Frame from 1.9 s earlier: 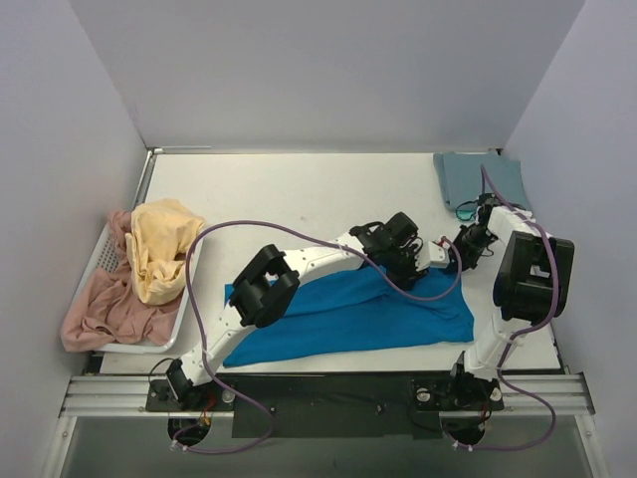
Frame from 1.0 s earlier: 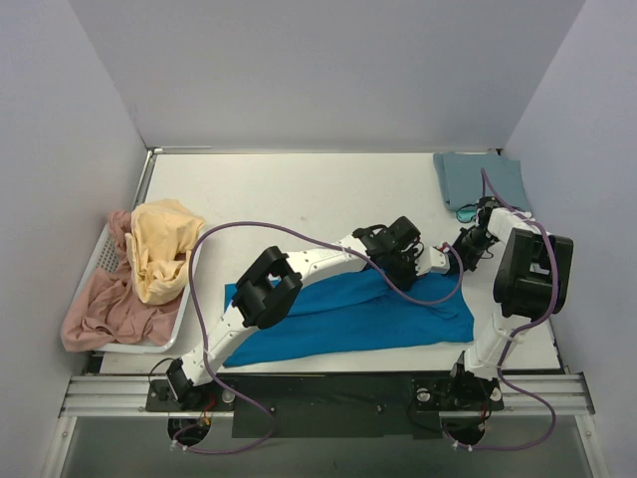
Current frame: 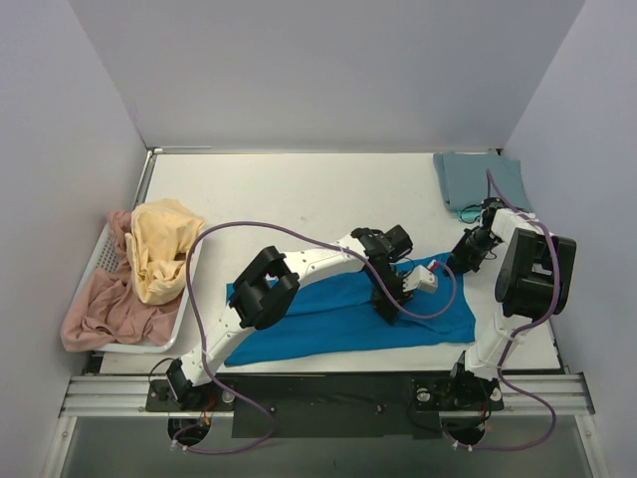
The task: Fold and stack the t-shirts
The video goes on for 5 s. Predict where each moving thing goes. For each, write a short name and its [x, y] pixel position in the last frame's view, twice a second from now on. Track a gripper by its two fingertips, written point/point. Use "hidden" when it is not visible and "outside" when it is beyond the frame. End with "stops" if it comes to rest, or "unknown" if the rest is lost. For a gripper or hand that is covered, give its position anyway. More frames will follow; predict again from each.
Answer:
blue t-shirt: [358, 312] [360, 311] [360, 311] [361, 310] [344, 295] [315, 288] [308, 288] [306, 289] [328, 263] [337, 252] [337, 252]
robot's left gripper: [394, 319]/[393, 324] [402, 311]/[401, 314] [409, 307]/[409, 307] [398, 315]/[398, 320] [297, 253]/[300, 258] [239, 313]/[242, 318] [237, 333]/[240, 339] [239, 316]/[243, 324] [259, 316]/[257, 342] [274, 321]/[264, 345] [281, 324]/[272, 339]
robot's right gripper: [444, 272]/[447, 275] [446, 269]/[451, 273] [448, 265]/[451, 267] [444, 276]/[446, 278] [417, 240]/[419, 242] [351, 193]/[352, 195] [403, 197]/[417, 207] [399, 228]/[402, 230] [388, 169]/[398, 183] [380, 195]/[409, 191] [357, 363]/[355, 333]

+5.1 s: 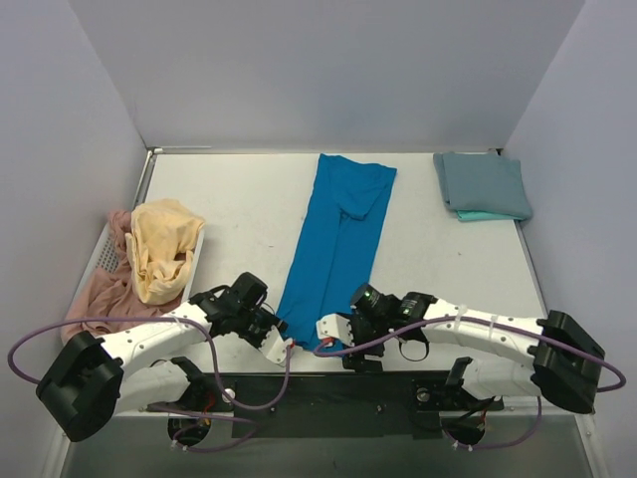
blue t-shirt: [337, 252] [338, 254] [338, 257] [341, 242] [342, 235] [342, 231] [342, 228] [342, 227] [342, 227] [340, 241] [328, 289]
robot's left gripper: [279, 328]/[273, 338] [277, 332]/[277, 332] [280, 338]/[280, 338] [295, 275]/[295, 275] [311, 224]/[311, 224] [312, 222]/[312, 222] [296, 197]/[303, 209] [298, 267]/[293, 286] [296, 270]/[295, 275] [292, 274]/[292, 274] [274, 326]/[274, 326]
robot's right gripper: [356, 369]/[351, 341] [353, 368]/[345, 349] [353, 361]/[352, 358] [360, 294]/[361, 292] [370, 245]/[371, 243] [376, 239]/[378, 237] [377, 234]/[387, 222] [362, 308]/[363, 289] [363, 291]/[363, 287] [363, 296]/[363, 293] [366, 348]/[365, 345]

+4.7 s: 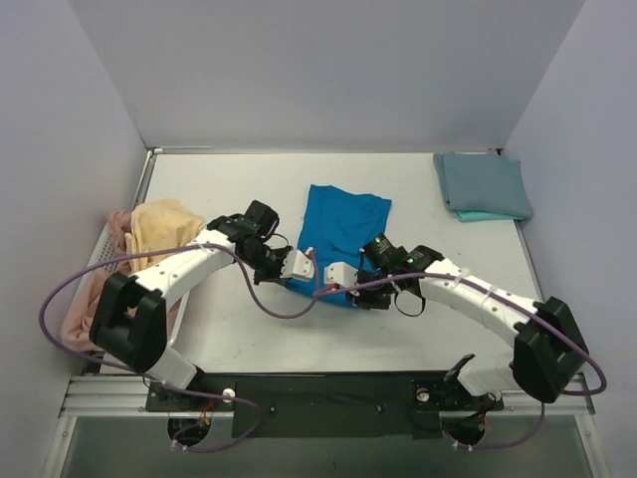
blue t-shirt: [338, 247] [324, 308] [322, 300] [320, 287] [315, 278] [307, 273] [306, 273] [306, 273] [321, 262] [392, 225] [444, 193]
robot's left gripper: [286, 284]/[286, 284] [274, 327]/[274, 327] [285, 268]/[285, 268] [290, 251]/[290, 251] [283, 248]/[283, 248] [244, 238]/[256, 243] [250, 265]/[270, 268] [265, 271]/[265, 271] [255, 258]/[276, 258] [231, 239]/[256, 241] [229, 238]/[255, 242]
robot's right gripper: [362, 308]/[362, 305] [366, 344]/[366, 341] [365, 278]/[366, 276] [360, 260]/[362, 258] [352, 250]/[362, 242] [353, 252]/[369, 252] [338, 256]/[353, 262] [327, 260]/[336, 267] [335, 260]/[337, 262] [412, 213]/[415, 212] [459, 167]/[462, 166]

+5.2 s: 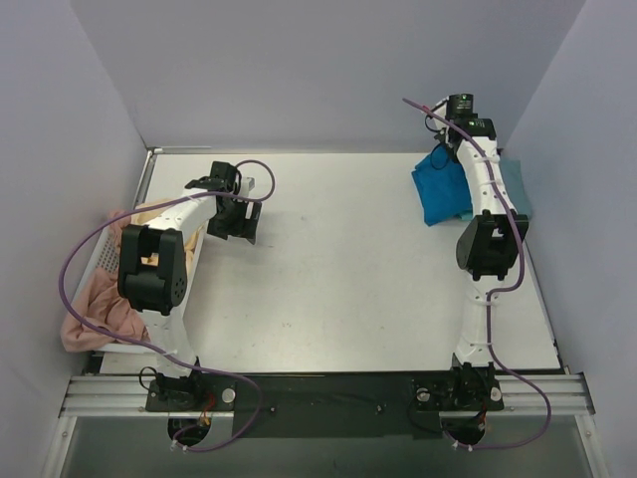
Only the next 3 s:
blue t-shirt: [453, 185] [465, 177] [475, 169] [481, 168] [484, 176] stops
robot's left gripper: [228, 238]/[254, 242] [226, 239]/[252, 243] [225, 238]/[251, 243] [225, 238]/[251, 244] [225, 231]/[251, 239] [223, 233]/[248, 244] [215, 255]/[243, 268]
robot's right gripper: [466, 158]/[469, 156] [481, 147]/[484, 145] [486, 136]/[490, 134] [499, 136]/[502, 133] [510, 146]/[541, 122] [470, 134]/[506, 112] [386, 237]/[419, 219]

